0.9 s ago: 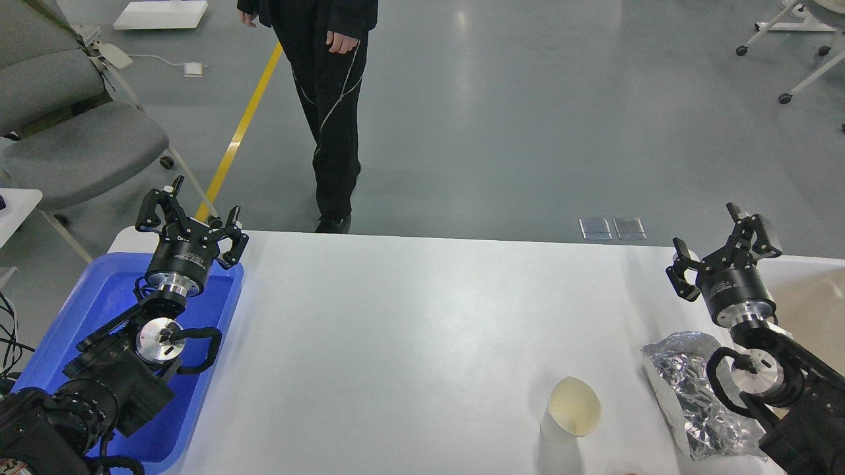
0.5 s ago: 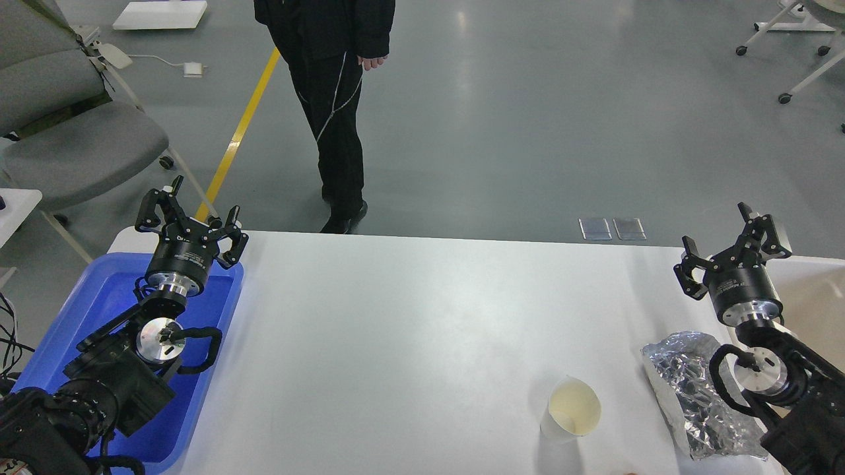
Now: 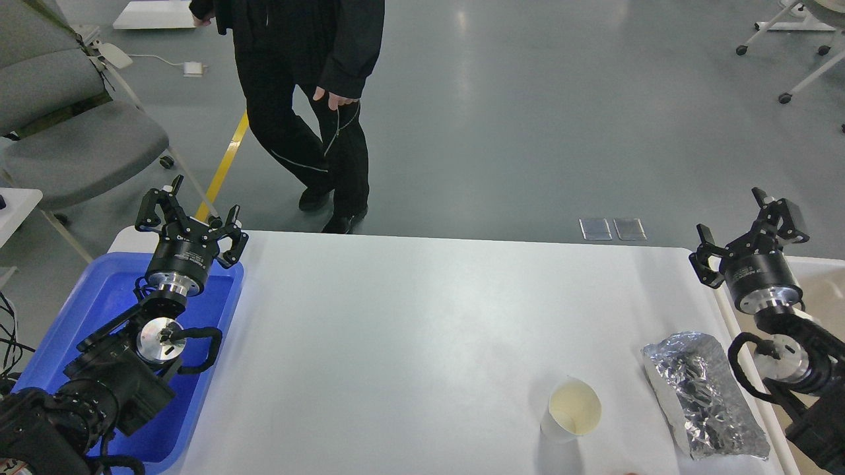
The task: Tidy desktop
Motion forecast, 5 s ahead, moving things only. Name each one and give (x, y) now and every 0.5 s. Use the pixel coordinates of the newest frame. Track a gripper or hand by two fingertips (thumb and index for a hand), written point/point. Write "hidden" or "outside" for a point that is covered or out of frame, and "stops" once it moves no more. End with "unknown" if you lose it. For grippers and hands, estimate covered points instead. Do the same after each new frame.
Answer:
white paper cup: (570, 410) (570, 410) (570, 410) (570, 410) (570, 410) (571, 410) (573, 410) (587, 387) (638, 307) (680, 251) (783, 227)
human hand on the left: (209, 20)/(202, 25) outside (65, 74)/(53, 90) (82, 87)/(82, 102) outside outside (104, 158)/(115, 165) outside (84, 144)/(95, 150) outside (86, 142)/(96, 152)
human hand on the right: (316, 98)/(331, 108) (420, 77)/(427, 83) (339, 70)/(346, 75) (196, 107)/(212, 119) (155, 165)/(167, 178) (197, 133)/(208, 140) (251, 101)/(262, 108) (144, 142)/(157, 158) (230, 117)/(240, 126) (196, 142)/(204, 150) (237, 117)/(245, 125)
robot's right gripper: (769, 189)/(715, 222) (745, 155)/(718, 207) (676, 227)/(698, 259) (621, 354)/(658, 354) (573, 385)/(609, 374) (565, 394)/(602, 382) (575, 387)/(575, 387) (587, 379)/(587, 379) (636, 297)/(636, 297) (687, 226)/(687, 226) (818, 202)/(818, 202)

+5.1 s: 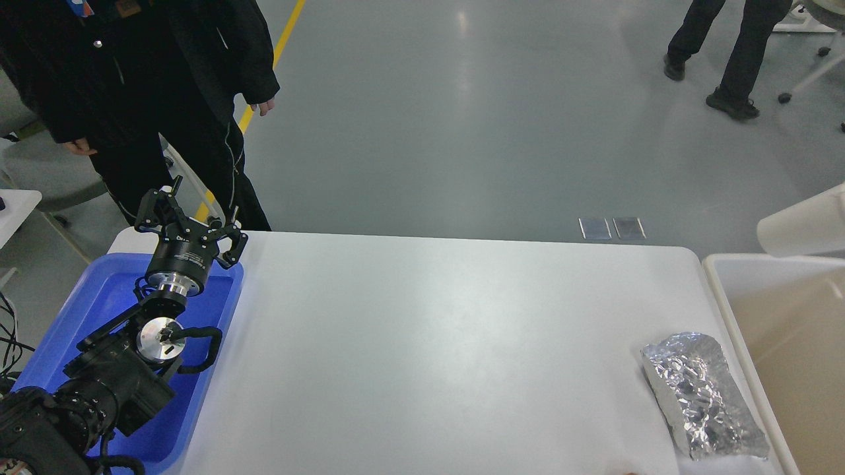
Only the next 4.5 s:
white paper cup: (809, 223) hidden hidden hidden hidden (817, 375) hidden hidden hidden hidden
human hand on the left: (86, 142)/(96, 152) (47, 140)/(56, 145) (96, 152)/(107, 161) (91, 154)/(99, 164) outside outside outside outside outside outside
human hand on the right: (253, 108)/(261, 115) (187, 129)/(192, 138) (259, 128)/(267, 135) (239, 155)/(247, 165) (251, 95)/(256, 99) outside outside outside outside outside
robot's right gripper: outside outside outside outside outside outside outside outside/(840, 337) (795, 240)/(748, 280) (757, 215)/(699, 245)

